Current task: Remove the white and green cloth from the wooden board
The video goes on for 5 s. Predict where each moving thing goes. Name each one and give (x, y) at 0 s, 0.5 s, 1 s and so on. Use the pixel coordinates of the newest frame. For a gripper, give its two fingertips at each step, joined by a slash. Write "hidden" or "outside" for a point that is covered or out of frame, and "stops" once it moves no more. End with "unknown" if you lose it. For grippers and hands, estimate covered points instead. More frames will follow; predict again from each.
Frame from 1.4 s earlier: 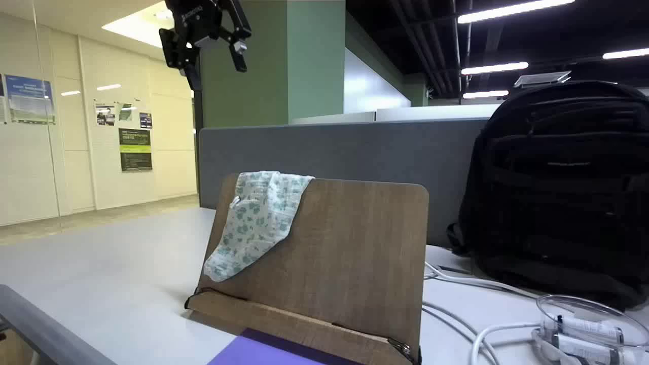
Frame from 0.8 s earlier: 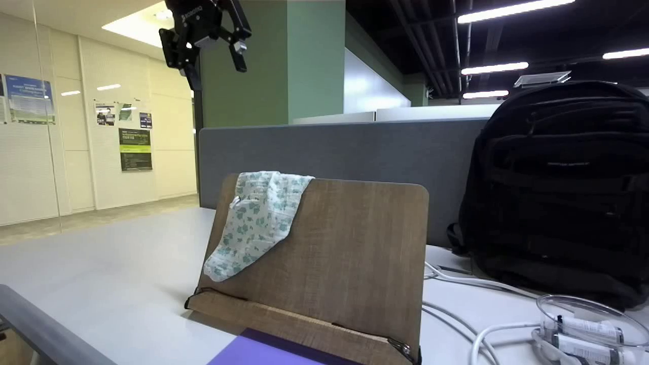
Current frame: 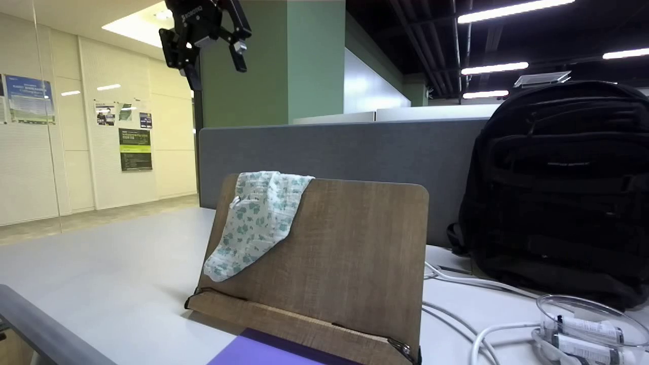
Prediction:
white and green patterned cloth: (256, 219) (256, 219) (256, 219) (256, 219) (256, 219) (256, 219) (253, 218) (238, 211) (209, 208) (183, 234) (166, 257)
black robot gripper: (195, 88)/(242, 71) (204, 111)/(251, 98) (213, 134)/(260, 126) (223, 156)/(269, 152) (237, 167)/(281, 165) (250, 178)/(283, 177) (258, 181)/(271, 181) (247, 170)/(252, 170) (208, 164)/(213, 164) (180, 186)/(185, 186) (162, 209)/(168, 208)

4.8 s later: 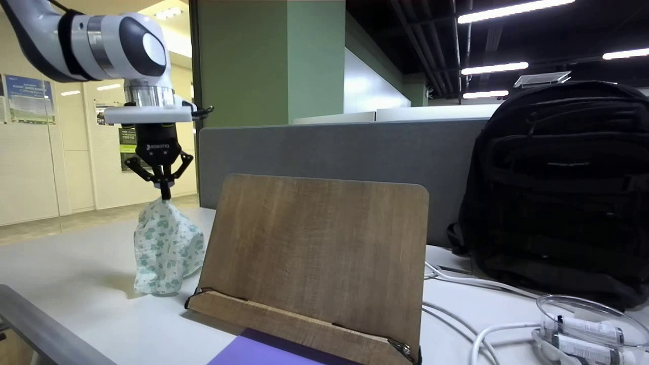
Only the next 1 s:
white and green patterned cloth: (167, 249) (164, 268) (162, 281)
black robot gripper: (163, 199)/(168, 199) (159, 222)/(169, 221) (151, 216)/(186, 213)

